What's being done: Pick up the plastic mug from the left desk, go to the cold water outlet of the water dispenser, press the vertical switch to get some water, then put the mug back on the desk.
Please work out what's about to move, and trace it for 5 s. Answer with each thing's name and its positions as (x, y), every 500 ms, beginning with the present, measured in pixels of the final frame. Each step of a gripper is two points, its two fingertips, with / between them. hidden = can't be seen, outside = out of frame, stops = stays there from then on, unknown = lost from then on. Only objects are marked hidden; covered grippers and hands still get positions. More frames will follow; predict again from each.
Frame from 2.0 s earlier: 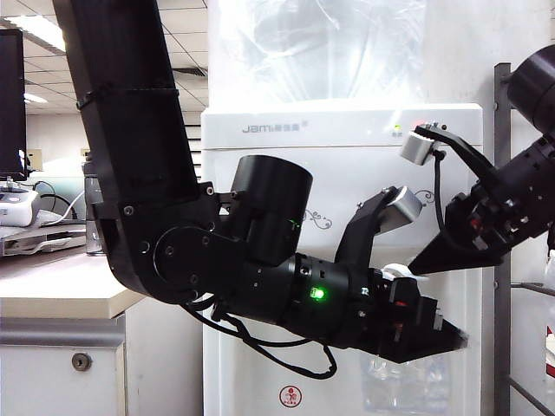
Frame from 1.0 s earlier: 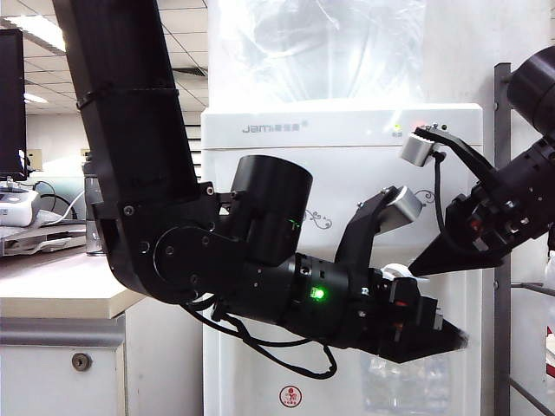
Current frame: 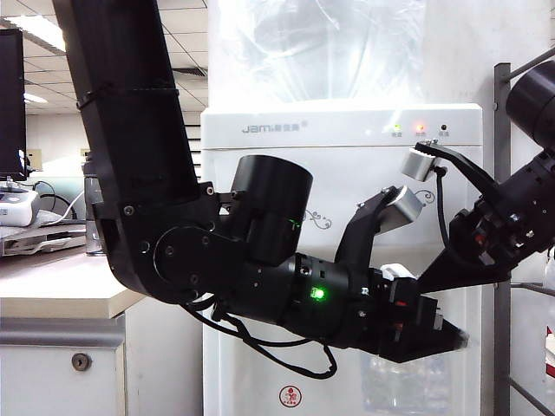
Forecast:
robot's right gripper: (413, 294)/(413, 294) (413, 294)/(413, 294) (413, 294)/(413, 294) (413, 294)/(413, 294) (413, 294)/(413, 294) (413, 294)/(413, 294) (413, 294)/(413, 294) (413, 294)/(413, 294) (413, 294)/(413, 294) (413, 294)/(413, 294) (412, 252)/(412, 252)

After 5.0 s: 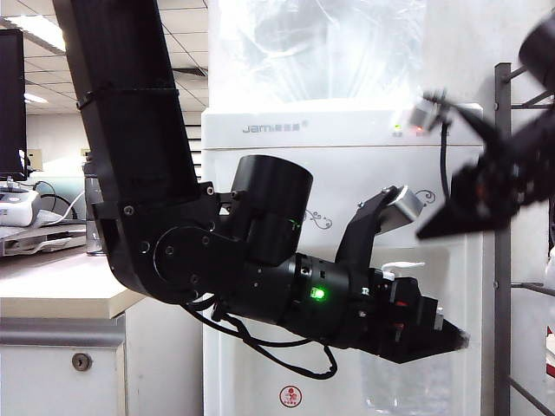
clear plastic mug: (405, 360) (405, 360) (407, 361) (409, 362) (417, 366) (448, 372) (465, 371) (475, 357) (480, 331) (475, 303) (462, 272)
robot's left gripper: (467, 336)/(469, 336) (467, 335)/(469, 336) (473, 337)/(475, 337) (474, 338)/(476, 338) (477, 342)/(479, 342) (516, 353)/(518, 353) (536, 351)/(538, 351) (544, 333)/(547, 333) (545, 300)/(548, 300) (543, 269)/(545, 269) (532, 239)/(534, 239)
robot's right gripper: (412, 248)/(412, 248) (419, 198)/(419, 198) (422, 181)/(422, 181) (423, 180)/(423, 180) (423, 180)/(423, 180) (423, 178)/(423, 178) (426, 175)/(426, 175) (428, 144)/(428, 144) (430, 99)/(430, 99) (436, 62)/(436, 62) (444, 30)/(444, 30)

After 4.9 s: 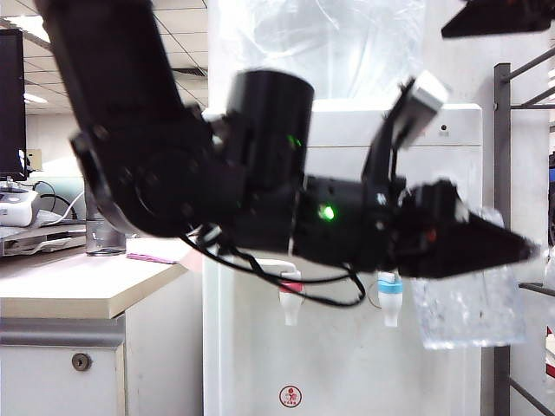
clear plastic mug: (464, 279) (453, 229) (436, 151) (388, 66) (295, 48) (226, 47) (170, 59) (126, 90) (106, 158) (62, 221) (66, 236)
robot's left gripper: (533, 244)/(535, 244) (523, 192)/(525, 191) (505, 112)/(507, 110) (450, 4)/(452, 2) outside (260, 2)/(262, 1) (214, 26)/(215, 25) (154, 53)/(155, 53) (156, 131)/(157, 131) (98, 209)/(100, 209) (105, 241)/(106, 241)
robot's right gripper: (443, 35)/(443, 35) (448, 11)/(448, 11) outside outside outside outside outside outside outside outside outside

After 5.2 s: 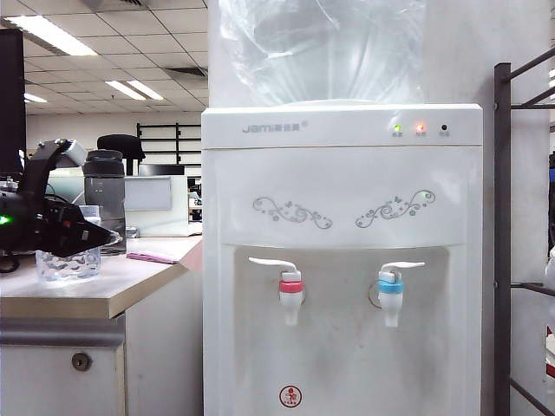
robot's left gripper: (106, 243)/(107, 243) (106, 243)/(107, 243) (105, 245)/(116, 248) (102, 264)/(113, 265) (74, 264)/(93, 264) (54, 140)/(56, 140) outside outside outside outside outside
robot's right gripper: outside outside outside outside outside outside outside (553, 98)/(553, 98) outside outside outside

